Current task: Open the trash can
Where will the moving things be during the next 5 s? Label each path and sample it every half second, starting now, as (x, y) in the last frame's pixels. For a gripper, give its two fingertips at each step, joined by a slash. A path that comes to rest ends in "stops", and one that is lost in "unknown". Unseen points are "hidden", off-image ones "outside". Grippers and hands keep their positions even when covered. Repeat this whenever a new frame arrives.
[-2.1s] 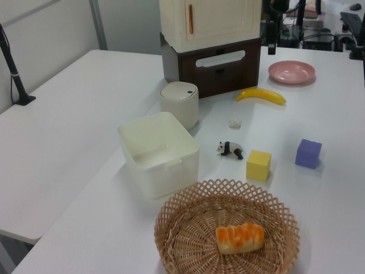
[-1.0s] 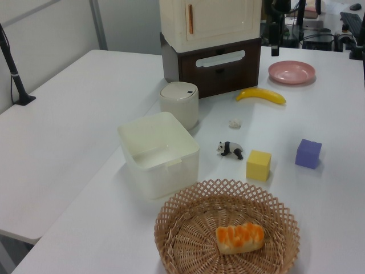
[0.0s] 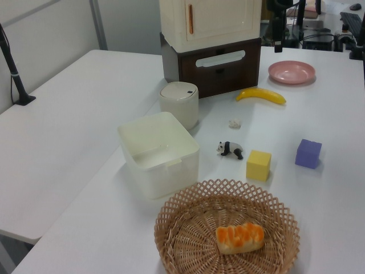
white trash can lid: (179, 91) (179, 91) (179, 91) (179, 91) (179, 91) (179, 91) (179, 91) (179, 91) (179, 91) (178, 90) (172, 82)
gripper: (281, 42)/(278, 52) (274, 38)/(271, 49) (249, 34)/(242, 45) (222, 35)/(210, 44) (198, 41)/(184, 48) (183, 55)/(171, 65) (176, 65)/(172, 70) (176, 77)/(175, 78) (183, 90)/(182, 91) (183, 90)/(182, 91) (183, 68)/(182, 69)

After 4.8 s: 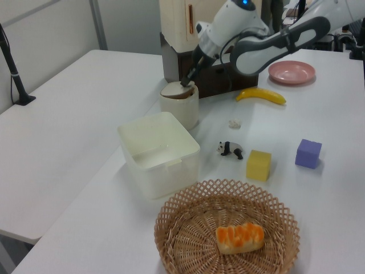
white trash can lid: (177, 88) (167, 77) stops
gripper: (183, 84)/(182, 85) (185, 53)/(184, 54) (198, 52)/(195, 55) (231, 48)/(220, 60) (258, 47)/(248, 59) (276, 47)/(268, 59) (276, 53)/(269, 64) (271, 58)/(264, 70) (271, 57)/(263, 69) (259, 63)/(251, 75) (248, 73)/(241, 86)

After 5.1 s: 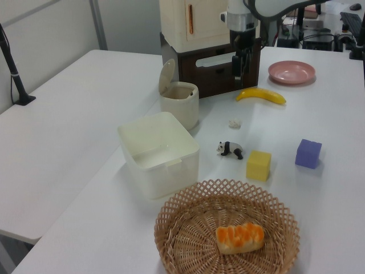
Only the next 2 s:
gripper: (246, 73)/(239, 86) (259, 47)/(251, 59) (265, 43)/(257, 54) (271, 43)/(263, 54) (271, 46)/(265, 58)

